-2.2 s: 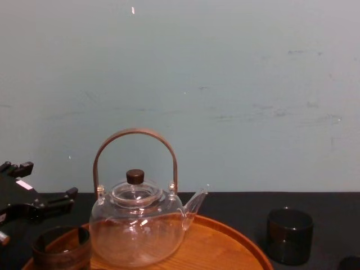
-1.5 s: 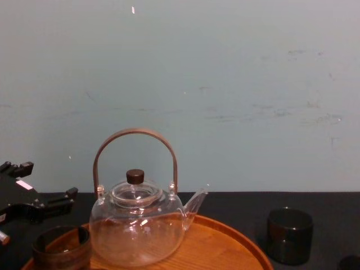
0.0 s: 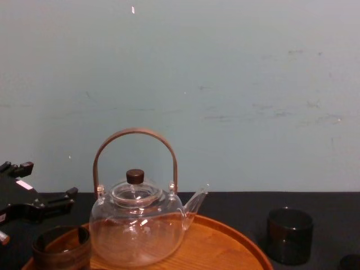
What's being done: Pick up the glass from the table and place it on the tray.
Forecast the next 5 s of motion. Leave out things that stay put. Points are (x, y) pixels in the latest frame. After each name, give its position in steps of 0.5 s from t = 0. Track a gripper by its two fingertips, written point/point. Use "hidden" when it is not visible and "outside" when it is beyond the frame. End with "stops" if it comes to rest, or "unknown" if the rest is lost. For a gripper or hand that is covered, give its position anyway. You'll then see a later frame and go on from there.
dark smoked glass cup: (352, 263) (348, 251) (302, 235) (257, 231) (214, 244) (201, 260) hidden hidden hidden hidden hidden
right gripper: outside (332, 264)/(359, 237) (283, 244)/(311, 215) (234, 240)/(264, 208) (187, 262)/(217, 224) (175, 269)/(204, 254) (174, 269)/(203, 265) (174, 269)/(205, 269) (174, 269)/(206, 269) (183, 269)/(210, 269) (223, 269)/(248, 254)

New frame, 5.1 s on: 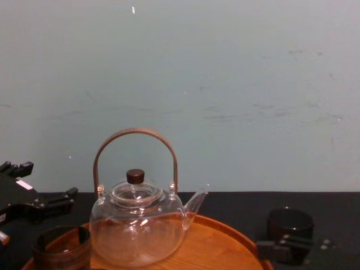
right gripper: (234, 269)/(258, 250) (290, 260)/(312, 223) (325, 240)/(358, 218) (325, 247)/(357, 226) (306, 248)/(344, 229) (282, 247)/(326, 228) (274, 244)/(312, 225) (269, 244)/(301, 226) (266, 241)/(292, 225) stops

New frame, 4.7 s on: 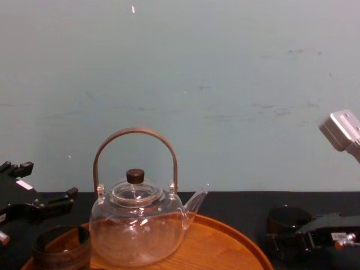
dark smoked glass cup: (289, 234) (289, 234) (301, 213) (295, 189) (276, 190) (246, 209) (223, 227) (225, 243) (224, 248) stops
right gripper: (266, 241)/(291, 224) (266, 241)/(291, 224) (278, 221)/(308, 202) (271, 197)/(303, 177) (251, 200)/(283, 177) (223, 220)/(254, 195) (200, 239)/(231, 213) (202, 258)/(232, 231) (201, 265)/(231, 238) (202, 267)/(233, 239) (210, 257)/(241, 229)

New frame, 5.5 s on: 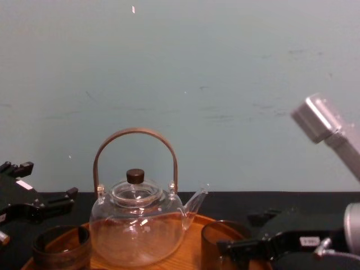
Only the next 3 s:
right gripper: (218, 248)/(249, 220) (257, 228)/(290, 203) (296, 209)/(331, 186) (323, 199)/(357, 179) (329, 205)/(359, 185) (328, 208)/(359, 188) (328, 208)/(359, 188)

